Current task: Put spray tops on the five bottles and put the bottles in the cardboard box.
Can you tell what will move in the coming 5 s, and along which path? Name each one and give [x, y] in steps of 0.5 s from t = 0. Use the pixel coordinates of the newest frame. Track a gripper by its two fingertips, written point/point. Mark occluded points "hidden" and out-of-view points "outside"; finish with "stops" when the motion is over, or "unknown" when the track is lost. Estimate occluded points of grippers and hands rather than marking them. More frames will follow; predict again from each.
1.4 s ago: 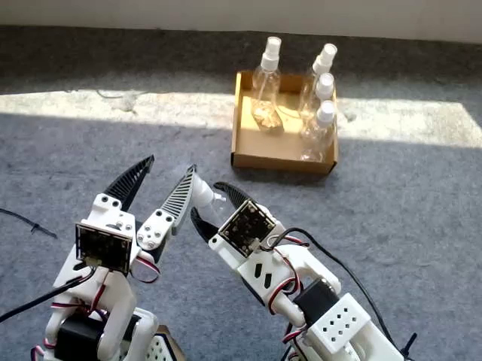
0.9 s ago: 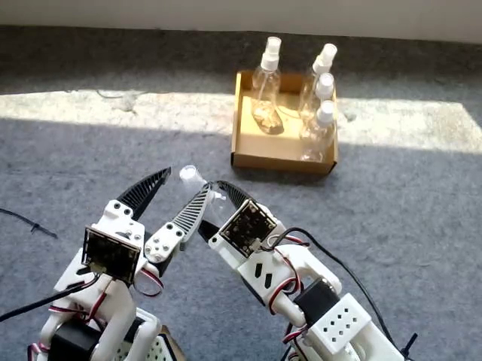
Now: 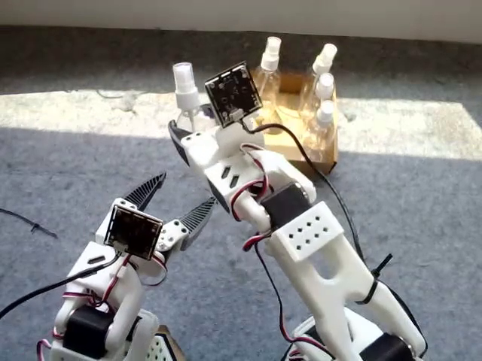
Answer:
clear spray bottle with white top: [192, 126] [196, 138] [218, 129] [237, 108] [254, 92] [255, 105] [258, 113] [262, 117] [265, 120] stops
left gripper: [166, 173]/[215, 198] [170, 170]/[215, 200] [176, 171]/[226, 200] [181, 174]/[230, 198] [184, 176]/[226, 197] [184, 176]/[226, 197] [184, 176]/[226, 197] [184, 176]/[226, 197] [184, 176]/[226, 197] [184, 176]/[226, 197] [158, 171]/[202, 185]
right gripper: [171, 121]/[202, 106] [171, 134]/[203, 118] [193, 123]/[227, 109] [215, 100]/[248, 91] [233, 83]/[265, 77] [238, 97]/[267, 92] [240, 105]/[270, 100] [244, 107]/[273, 103] [246, 109]/[278, 105] [249, 92]/[284, 89] [279, 96]/[302, 94]

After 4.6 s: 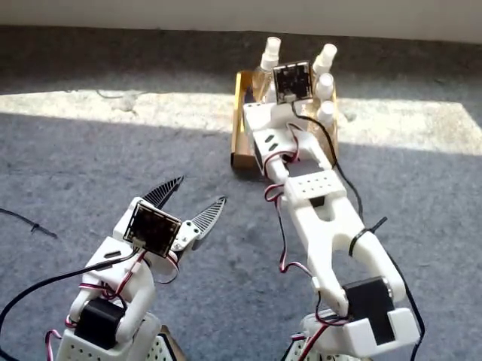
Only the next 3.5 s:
left gripper: [184, 176]/[226, 197] [151, 169]/[196, 182] [111, 176]/[156, 178] [74, 206]/[114, 200] [91, 240]/[129, 238] [96, 253]/[135, 250] stops
right gripper: [249, 88]/[285, 85] [287, 98]/[306, 96] [305, 143]/[313, 142] [300, 219]/[307, 219] [314, 228]/[321, 229] [316, 250]/[323, 250] stops

